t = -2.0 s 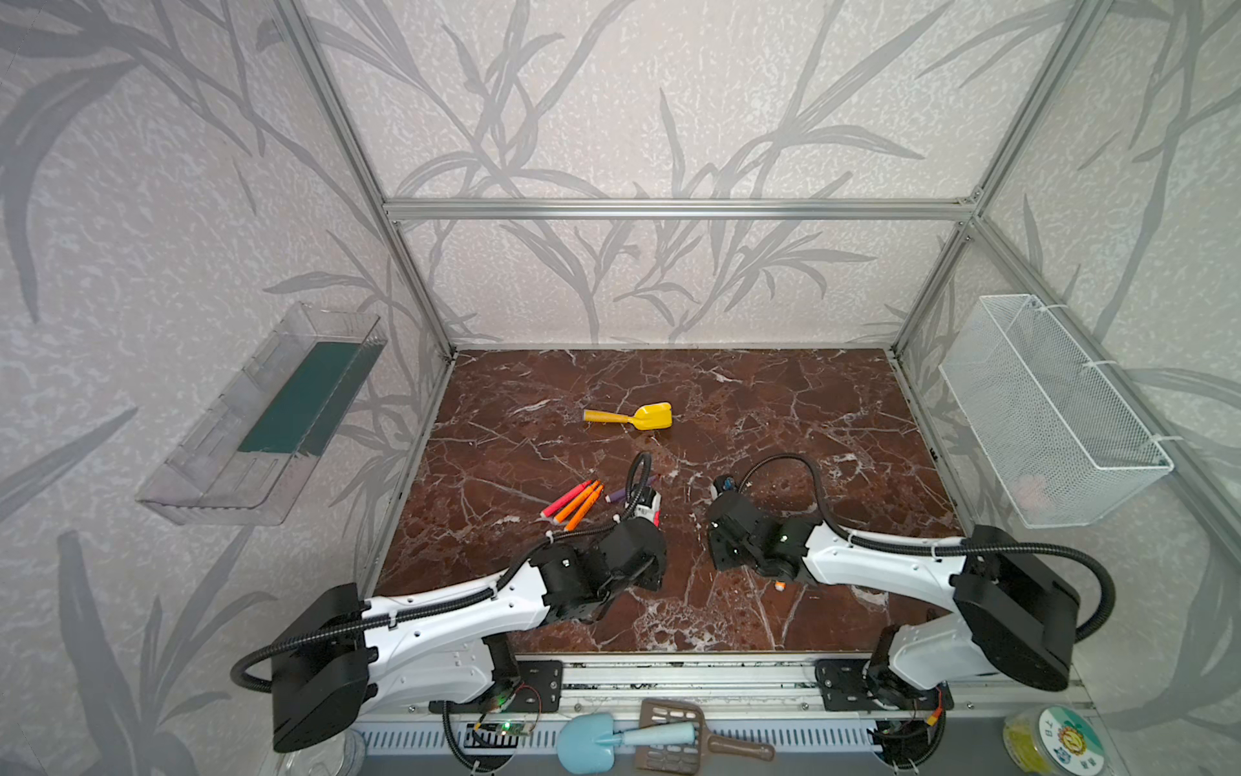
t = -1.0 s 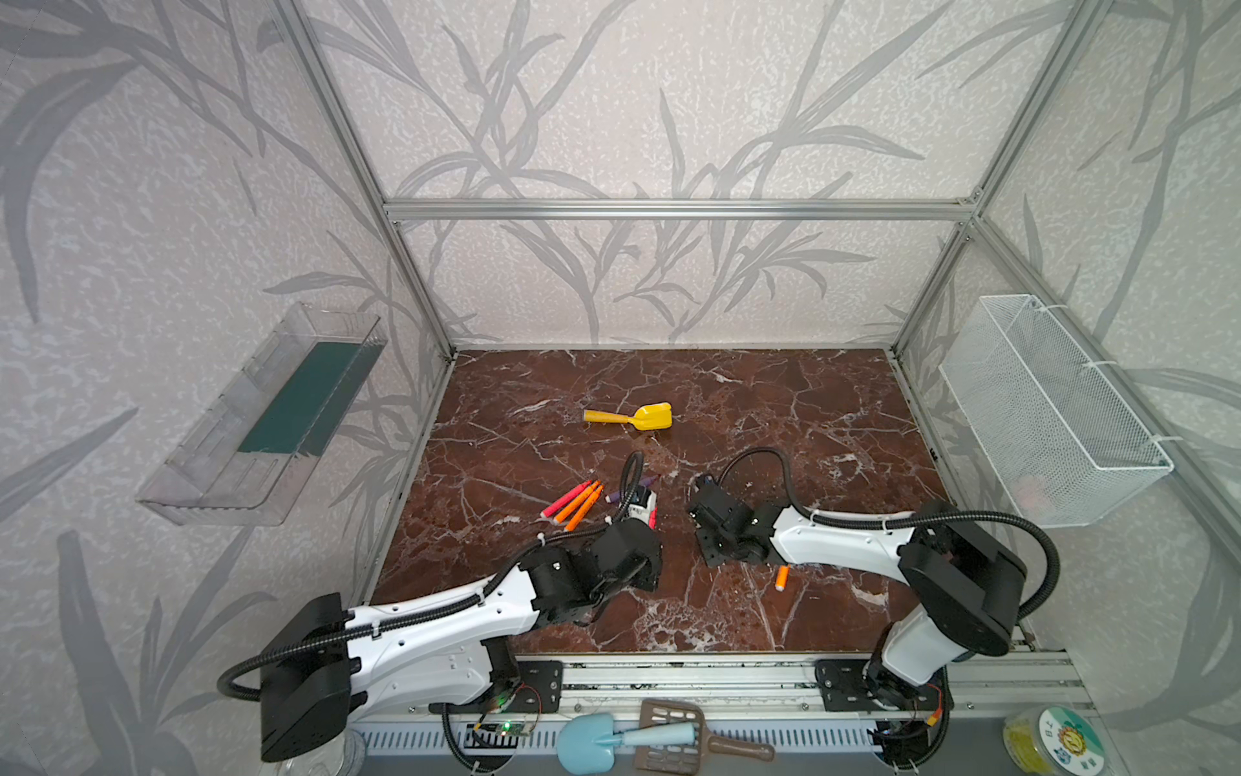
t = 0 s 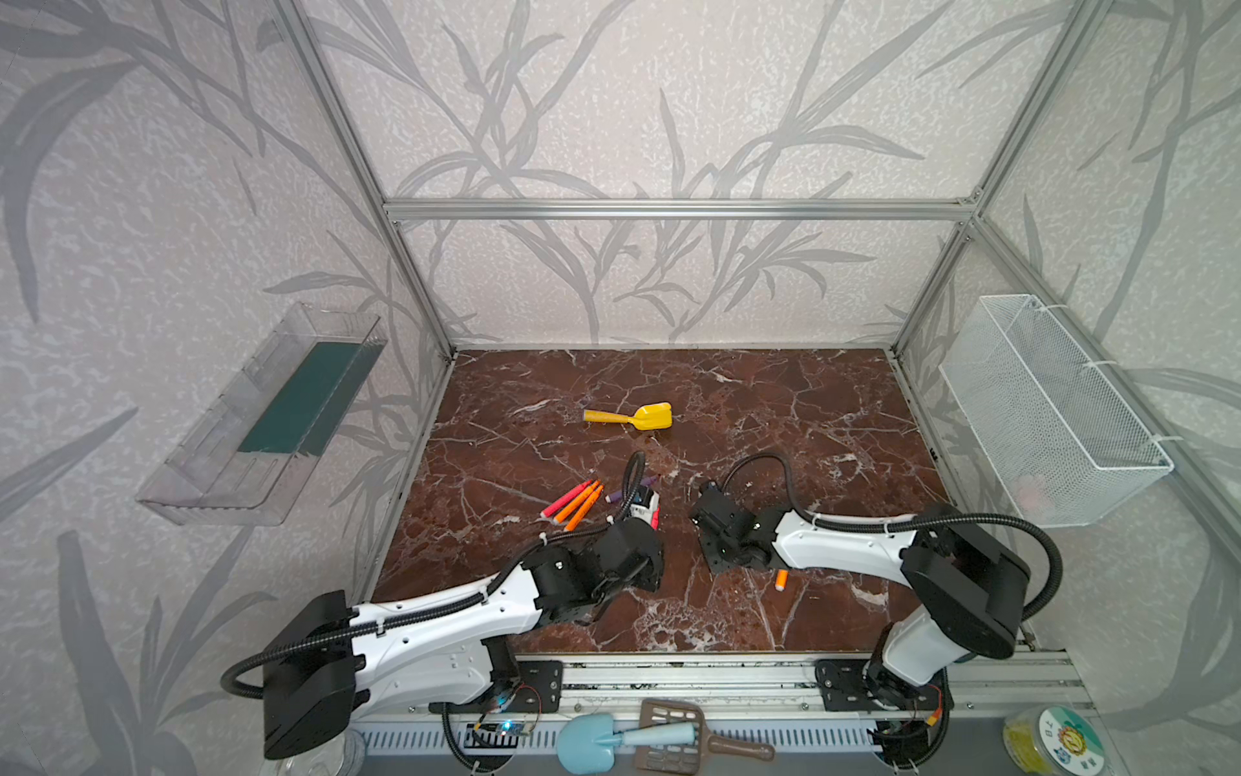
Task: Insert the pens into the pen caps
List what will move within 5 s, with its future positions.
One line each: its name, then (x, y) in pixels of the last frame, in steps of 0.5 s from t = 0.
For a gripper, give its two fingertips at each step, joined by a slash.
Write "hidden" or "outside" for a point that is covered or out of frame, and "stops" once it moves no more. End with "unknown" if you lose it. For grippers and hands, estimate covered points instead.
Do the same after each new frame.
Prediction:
pink highlighter pen: (654, 518) (655, 519) (656, 520) (664, 517) (676, 518) (692, 524) (704, 527) (716, 529) stops
left gripper: (648, 535)/(659, 537) (649, 536)/(660, 538) (651, 537)/(663, 539) (660, 531)/(673, 534) (671, 530)/(685, 534) (686, 537)/(702, 541) (697, 539)/(713, 545) (709, 542)/(724, 548) stops
right gripper: (702, 537)/(702, 528) (708, 533)/(708, 524) (716, 527)/(717, 517) (735, 507)/(739, 498) (746, 497)/(752, 490) (745, 504)/(752, 499) (743, 502)/(751, 495) (742, 499)/(750, 492) stops

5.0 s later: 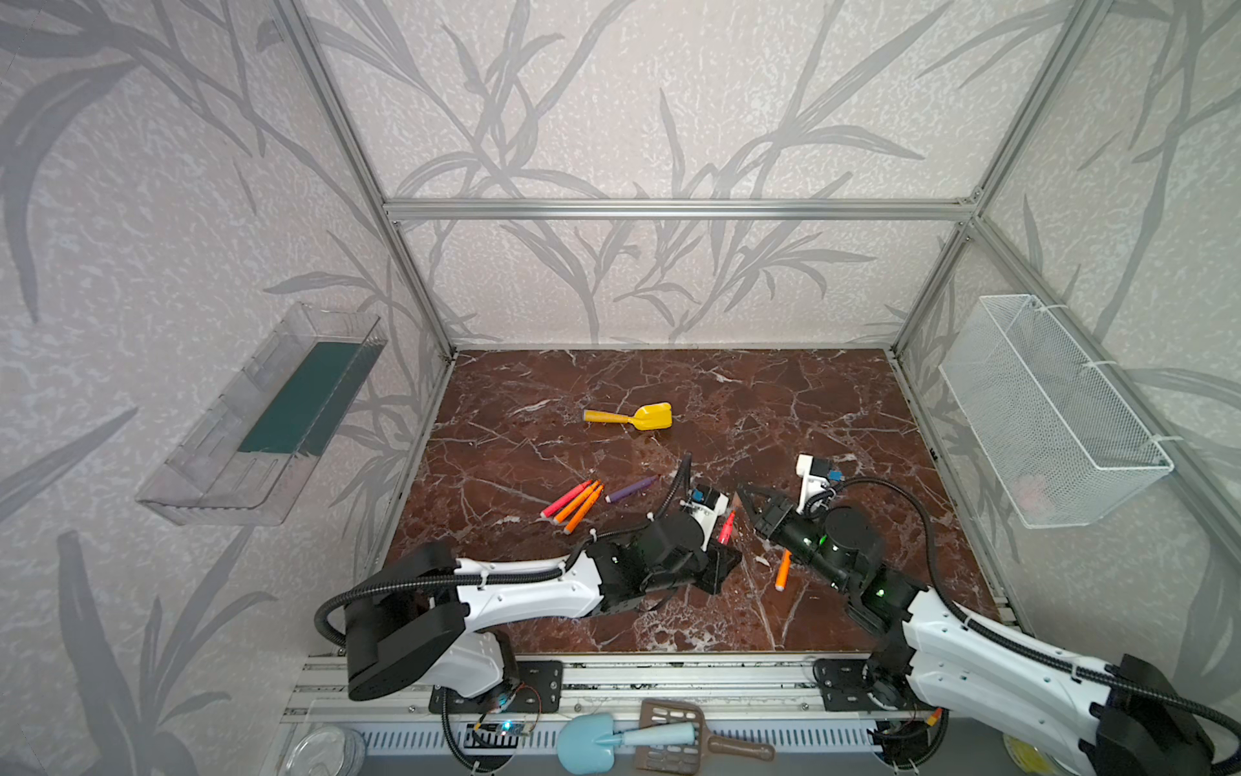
right gripper: (737, 495)/(745, 487) (734, 499)/(742, 492) (735, 506)/(743, 497) (736, 512)/(744, 501) (737, 519)/(746, 505) (733, 514)/(742, 501) (725, 501)/(735, 491) (723, 501)/(733, 493) (720, 502)/(730, 494) (715, 507)/(724, 499) (717, 513)/(726, 504)

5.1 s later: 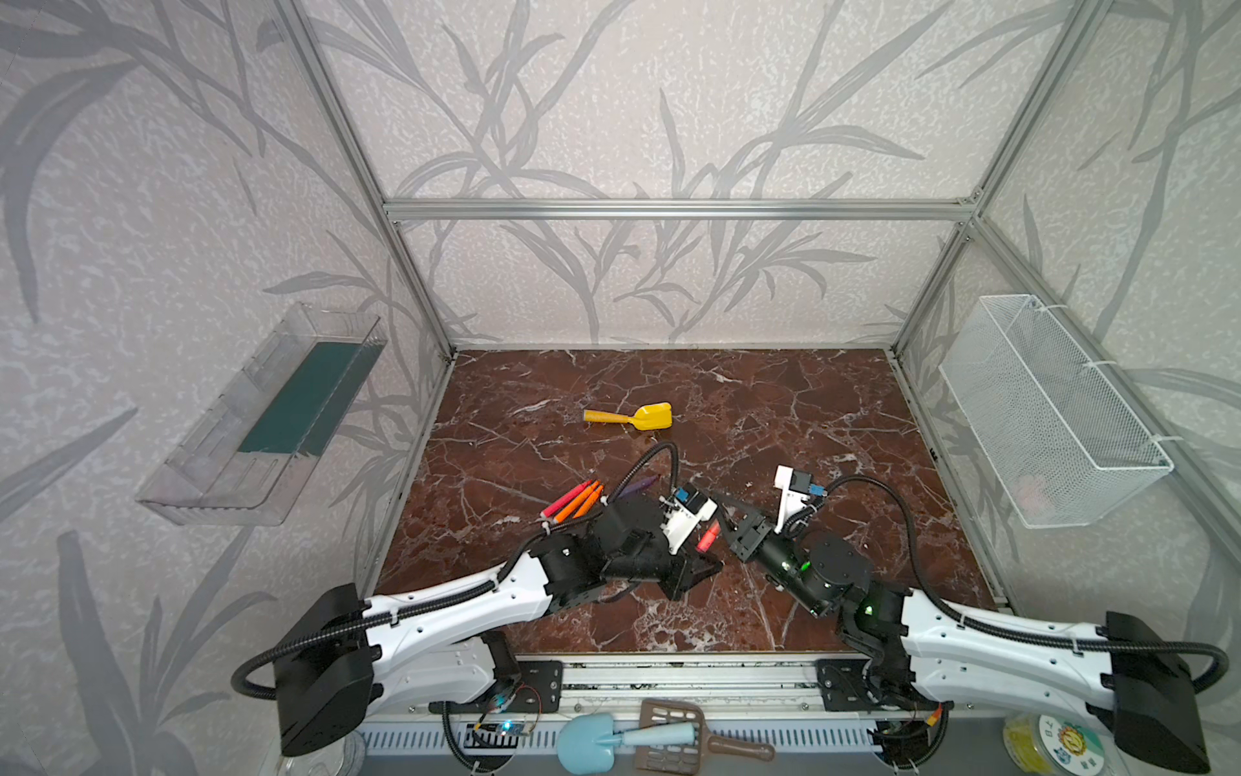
pink highlighter pen: (708, 537) (719, 549) (716, 532) (721, 533) (760, 547) (764, 557) (768, 566) (766, 556) (765, 546) (778, 551) (778, 551)
translucent pen cap: (721, 516) (733, 528) (725, 510) (731, 510) (774, 518) hidden hidden hidden hidden hidden hidden
left gripper: (698, 551)/(714, 559) (710, 563)/(725, 570) (704, 547)/(719, 555) (708, 549)/(723, 557) (721, 561)/(748, 568) (690, 555)/(714, 557) (659, 549)/(679, 545) (655, 546)/(674, 542) (653, 544)/(672, 541) (646, 542)/(665, 540) (625, 532)/(641, 533)
right gripper: (717, 514)/(727, 504) (727, 524)/(737, 514) (712, 532)/(719, 522) (716, 535)/(725, 524) (758, 537)/(770, 530) (761, 541)/(773, 535) (764, 545)/(776, 541) (759, 541)/(773, 539) (758, 533)/(772, 532) (765, 534)/(779, 530) (753, 522)/(761, 509)

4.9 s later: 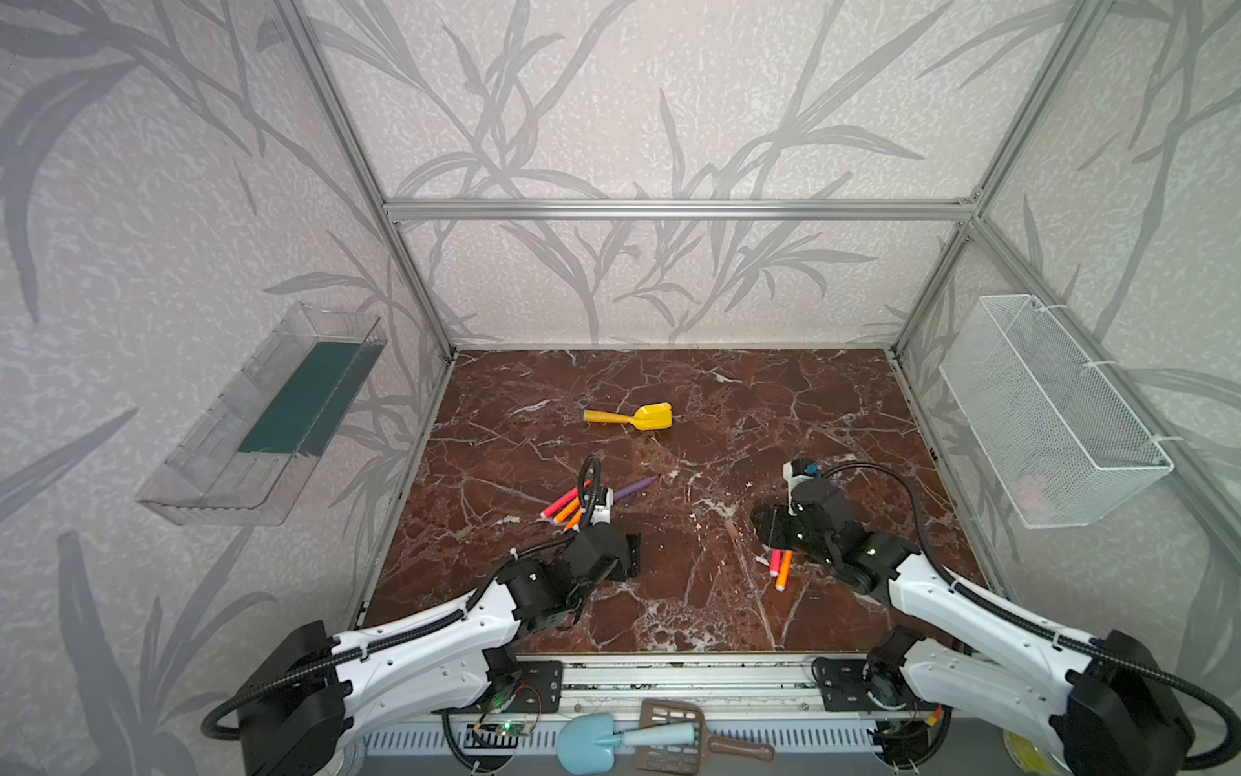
purple highlighter pen: (630, 489) (630, 489) hidden hidden hidden hidden hidden (655, 481) (689, 491) (721, 496) (729, 508)
left gripper: (624, 535)/(640, 535) (627, 520)/(644, 523) (638, 509)/(654, 516) (640, 500)/(656, 510) (638, 499)/(654, 508) (634, 502)/(647, 510) (634, 502)/(646, 510) (651, 486)/(661, 492) (679, 500)/(690, 504) (706, 511)/(716, 516) (716, 522)/(727, 527)
right gripper: (754, 522)/(762, 508) (748, 523)/(756, 510) (747, 524)/(754, 510) (747, 524)/(754, 510) (747, 524)/(754, 510) (747, 524)/(754, 510) (745, 519)/(753, 507) (740, 503)/(749, 491) (737, 494)/(747, 484) (737, 498)/(747, 488) (737, 506)/(747, 495)

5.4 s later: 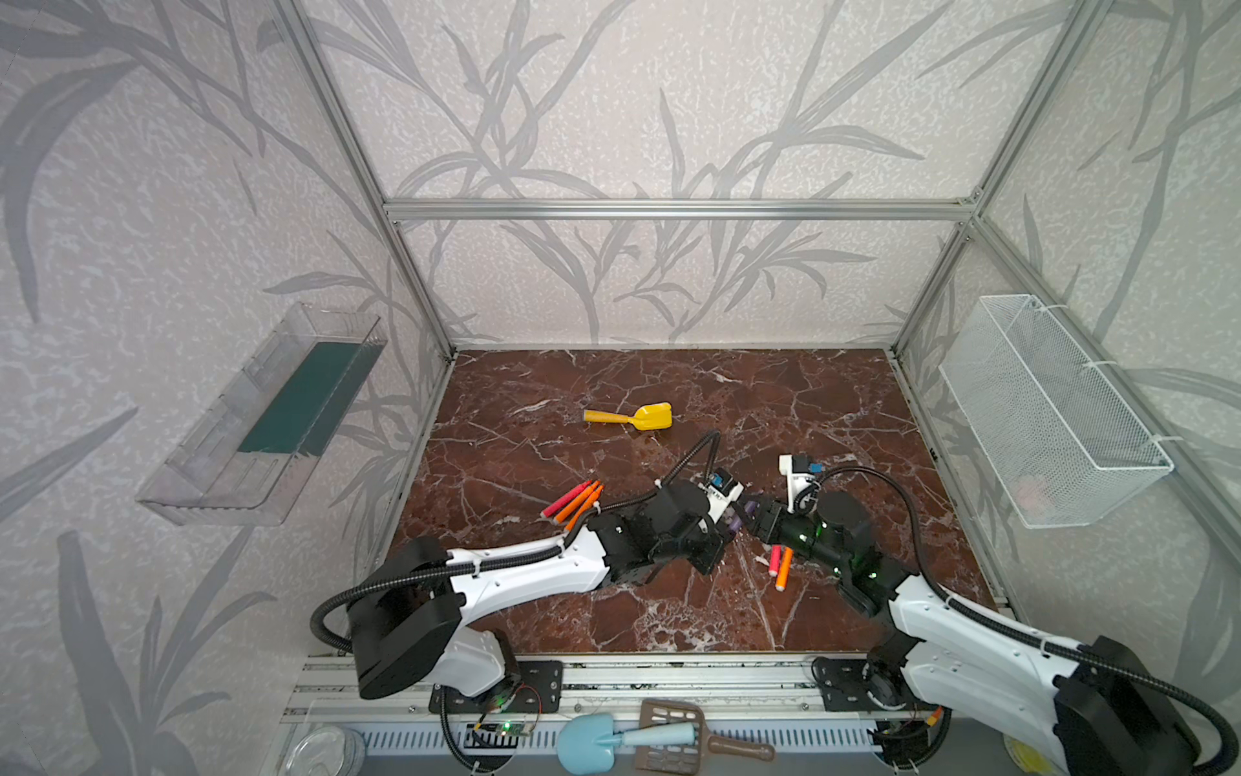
purple highlighter pen: (733, 518) (737, 520) (737, 524) (735, 529) (729, 528) (692, 500) (642, 470) stops
left gripper: (721, 530)/(733, 535) (725, 532)/(735, 537) (728, 534)/(739, 541) (727, 538)/(740, 545) (719, 536)/(732, 544) (685, 512)/(698, 518) (642, 487)/(655, 491) stops
right gripper: (737, 512)/(747, 501) (739, 514)/(748, 502) (735, 521)/(744, 509) (730, 526)/(740, 514) (725, 528)/(735, 515) (723, 518)/(733, 505) (727, 518)/(735, 506) (724, 527)/(730, 514) (720, 534)/(725, 520) stops

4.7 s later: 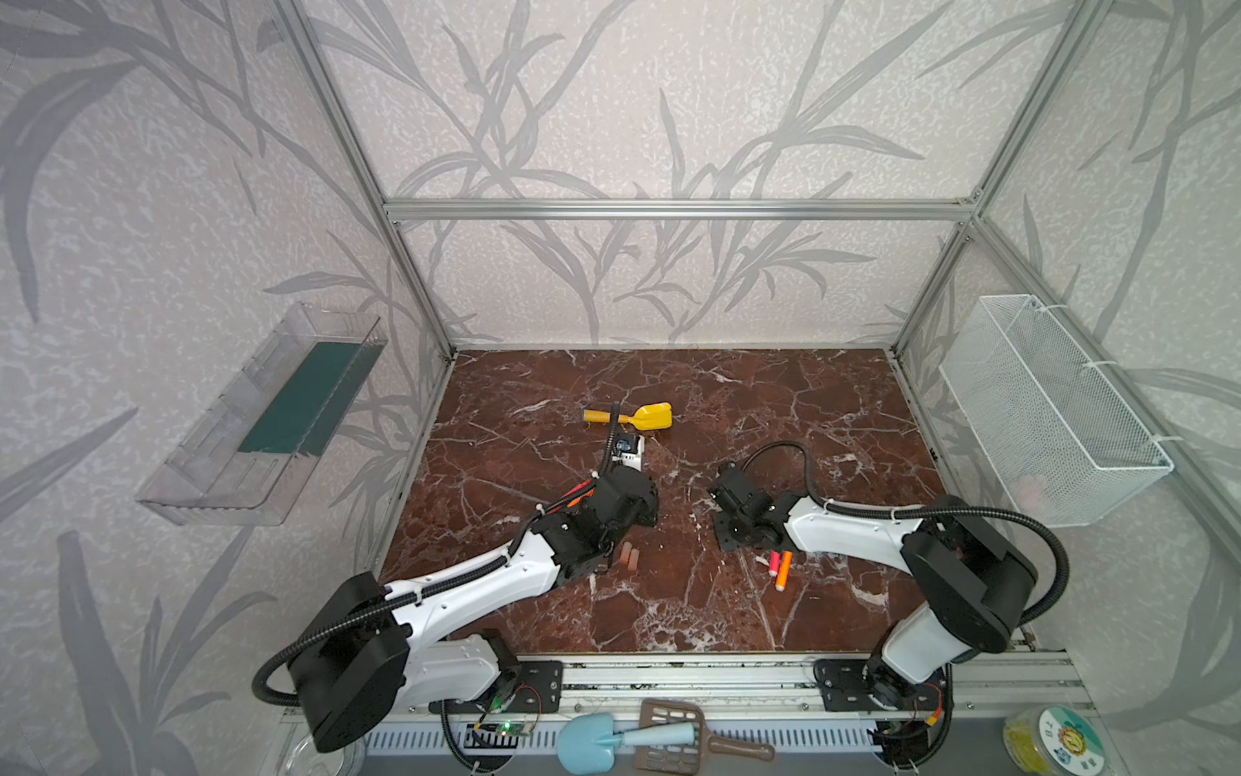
purple highlighter pen: (640, 469) (644, 473) (652, 475) (675, 490) (698, 505) (715, 518) (732, 531) stops
translucent pen cap: hidden hidden hidden hidden (761, 498) (755, 497) (749, 495) (745, 495) (738, 498) (734, 502) (743, 493)
left gripper: (640, 487)/(654, 491) (644, 491)/(657, 495) (650, 493)/(663, 497) (672, 506)/(687, 510) (694, 518)/(709, 522) (710, 530)/(726, 535) (726, 542)/(743, 548) stops
right gripper: (717, 535)/(719, 526) (716, 532)/(717, 522) (735, 516)/(739, 506) (749, 506)/(755, 498) (759, 498)/(767, 490) (754, 494)/(762, 488) (749, 491)/(757, 485) (743, 489)/(751, 482) (738, 492)/(746, 484) (733, 498)/(741, 490) (741, 487)/(748, 479)

